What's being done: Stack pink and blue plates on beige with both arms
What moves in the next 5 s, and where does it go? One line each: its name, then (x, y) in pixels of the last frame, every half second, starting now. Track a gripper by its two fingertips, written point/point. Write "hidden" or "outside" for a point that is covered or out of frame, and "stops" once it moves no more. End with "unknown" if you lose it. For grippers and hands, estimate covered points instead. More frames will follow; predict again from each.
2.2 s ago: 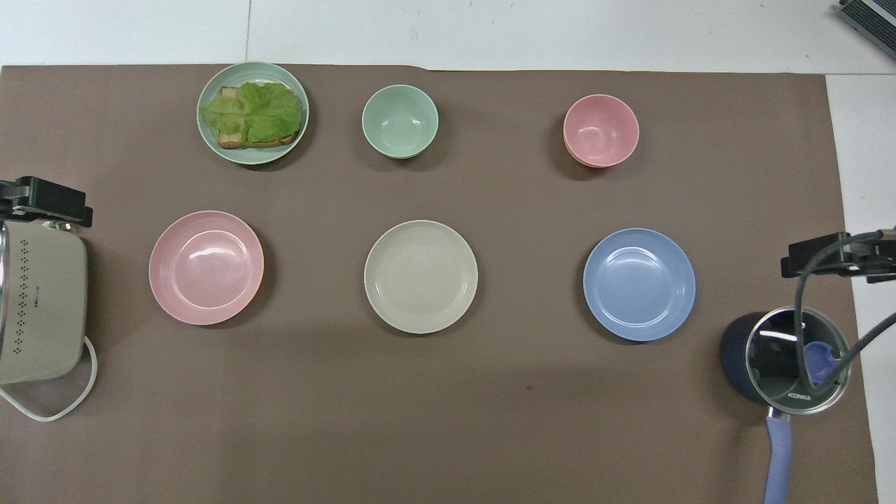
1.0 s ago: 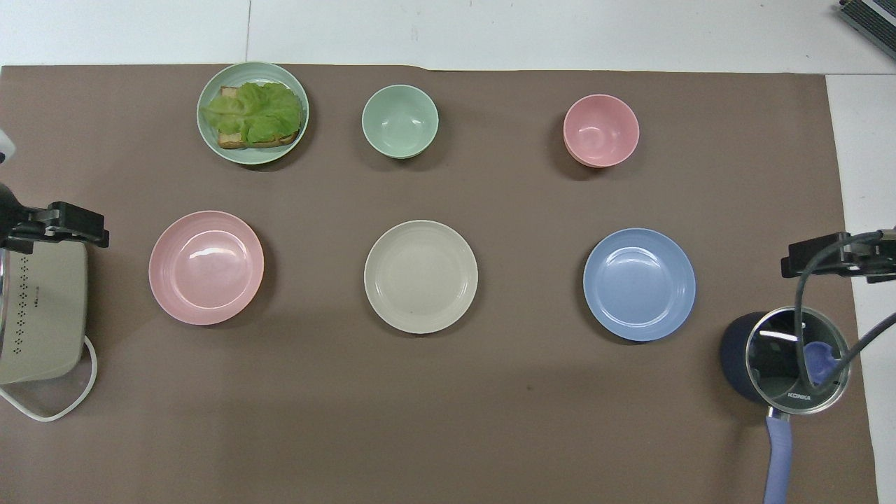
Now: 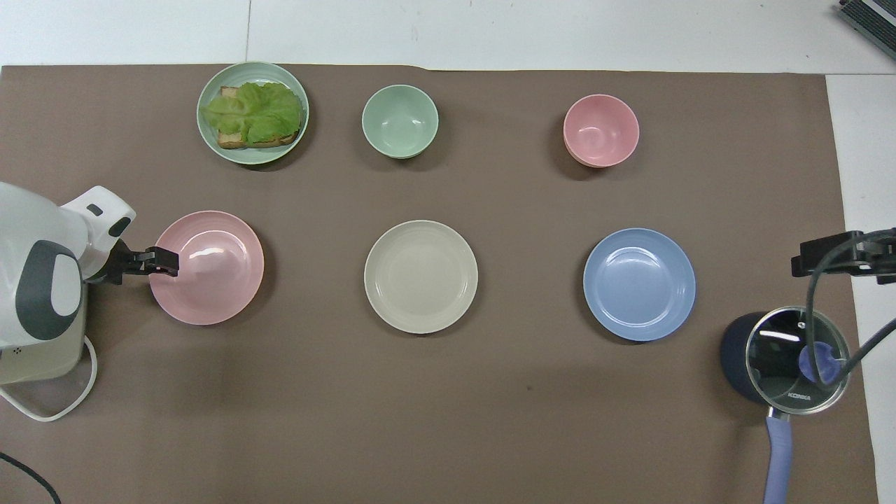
pink plate: (206, 267) (206, 267) (205, 267) (215, 254) (268, 241) (359, 247) (408, 263) (417, 272) stops
robot's left gripper: (172, 269)/(120, 278) (173, 284)/(143, 289) (155, 281)/(148, 283) (160, 261)/(158, 262) (255, 253)/(253, 254) (352, 273)/(350, 274) (366, 285)/(364, 285) (367, 283)/(362, 285) (382, 271)/(341, 286) (313, 242)/(261, 255) (166, 219)/(106, 229)
robot's right gripper: (880, 274)/(799, 267) (884, 275)/(804, 267) (876, 274)/(797, 267) (878, 274)/(799, 267) (878, 274)/(799, 267) (878, 274)/(799, 267) (878, 274)/(799, 267) (878, 274)/(799, 267) (878, 274)/(799, 267) (875, 273)/(795, 268) (863, 245)/(788, 241)

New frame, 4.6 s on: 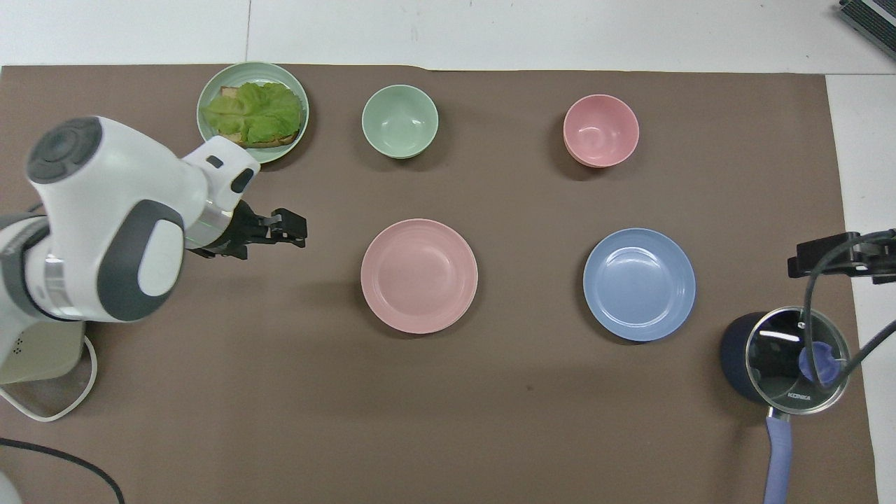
blue plate: (640, 284) (640, 284) (640, 284) (640, 284) (640, 284) (640, 284) (636, 283) (653, 263) (656, 248) (558, 230) (447, 244)
robot's left gripper: (275, 232)/(222, 244) (142, 218)/(81, 228) (90, 230)/(17, 235) stops
robot's right gripper: (871, 268)/(792, 264) (866, 242)/(793, 236) (808, 250)/(747, 247) (744, 249)/(694, 254) (726, 268)/(680, 273) (700, 275)/(679, 278) (688, 275)/(685, 275) (711, 250)/(709, 251) (707, 226)/(705, 226) (591, 236)/(589, 236) (503, 252)/(500, 251)

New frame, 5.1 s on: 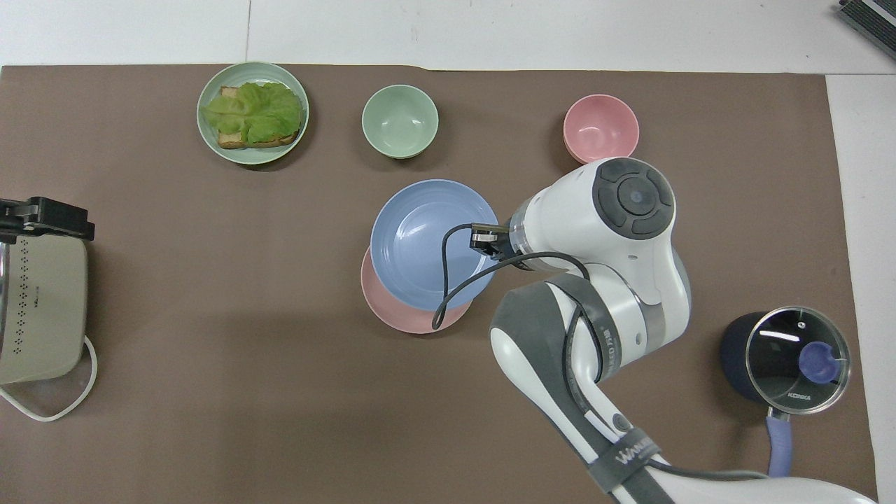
blue plate: (435, 245) (427, 269) (424, 282) stops
robot's right gripper: (500, 255)/(497, 254) (491, 279)/(489, 278) (482, 288)/(479, 288) (493, 289)/(474, 287) (527, 249)/(476, 245) (623, 216)/(568, 209) (707, 208)/(644, 200) (801, 232)/(727, 223) (844, 247)/(763, 237) outside/(837, 247) (882, 259)/(804, 248)

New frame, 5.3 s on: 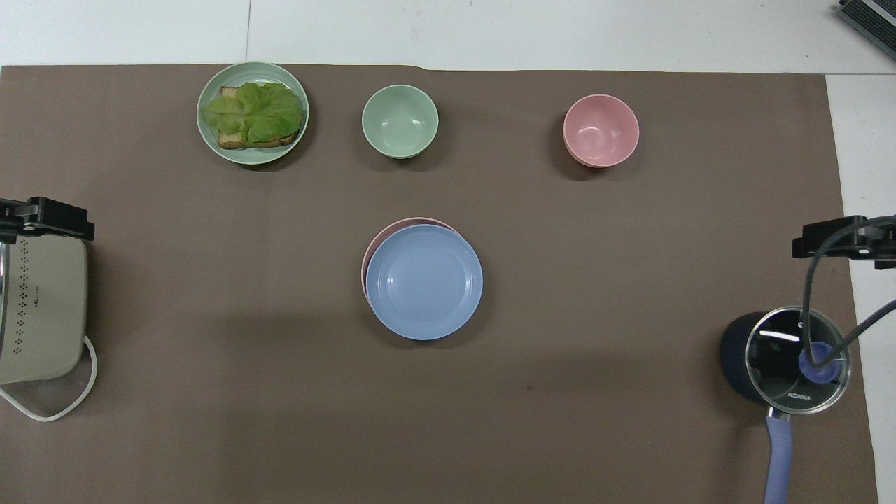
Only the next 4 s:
robot's right gripper: (877, 259)/(799, 249) outside/(816, 259) (895, 269)/(813, 262) (895, 271)/(813, 263) (895, 271)/(812, 264) (894, 271)/(811, 264) stops

